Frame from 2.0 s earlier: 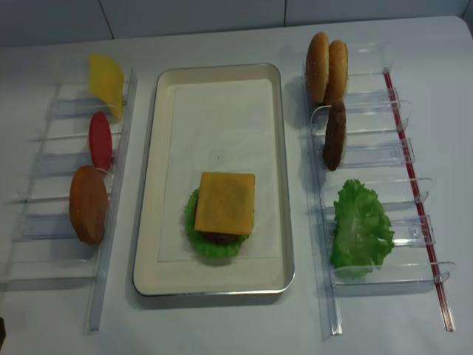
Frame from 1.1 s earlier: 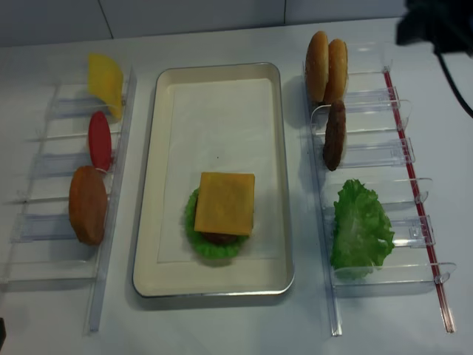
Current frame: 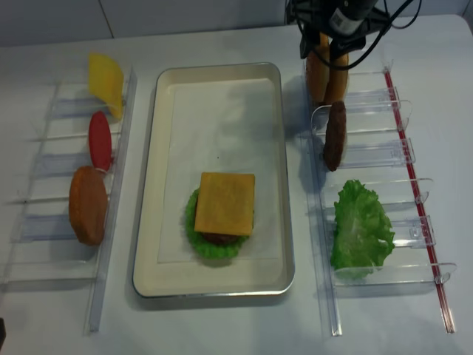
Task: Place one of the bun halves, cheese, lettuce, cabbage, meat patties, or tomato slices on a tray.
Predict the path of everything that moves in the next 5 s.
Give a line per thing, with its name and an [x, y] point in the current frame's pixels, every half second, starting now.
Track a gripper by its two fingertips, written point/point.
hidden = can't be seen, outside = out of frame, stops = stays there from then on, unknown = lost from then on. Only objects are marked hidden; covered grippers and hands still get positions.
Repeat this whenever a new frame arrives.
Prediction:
sesame bun top: [317, 67] [317, 67] [317, 68] [307, 59] [279, 31] [236, 33] [220, 107] [207, 165] [206, 178] [206, 185] [211, 184]
black robot gripper: [303, 58]/[333, 60] [304, 60]/[331, 62] [307, 62]/[329, 64] [299, 53]/[319, 54] [273, 22]/[293, 22] [228, 25]/[250, 22] [213, 103]/[236, 100] [204, 159]/[227, 163] [205, 168]/[225, 177] [204, 173]/[224, 183] [209, 172]/[229, 181]

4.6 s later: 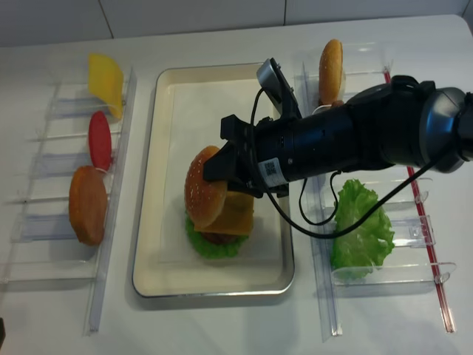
sesame bun top: [206, 186] [212, 184] [214, 190] [219, 194] [221, 195] [223, 196] stops
black robot gripper: [204, 175]/[224, 184] [210, 172]/[230, 182] [211, 178]/[231, 187] [216, 183]/[237, 193] [218, 185]/[240, 196] [220, 187]/[244, 199] [224, 190]/[249, 200] [229, 192]/[254, 201] [228, 190]/[253, 200] [231, 187]/[258, 197] [252, 163]/[282, 166]

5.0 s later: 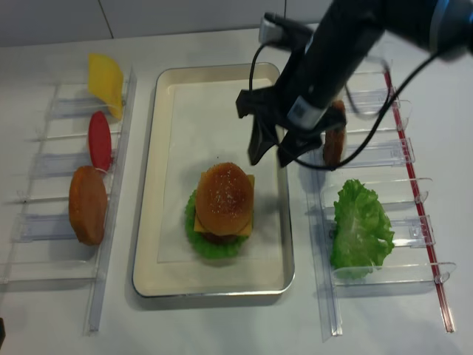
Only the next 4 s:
black robot gripper: [252, 163]/[282, 166] [319, 132]/[347, 135] [385, 101]/[413, 105] outside outside outside outside outside outside

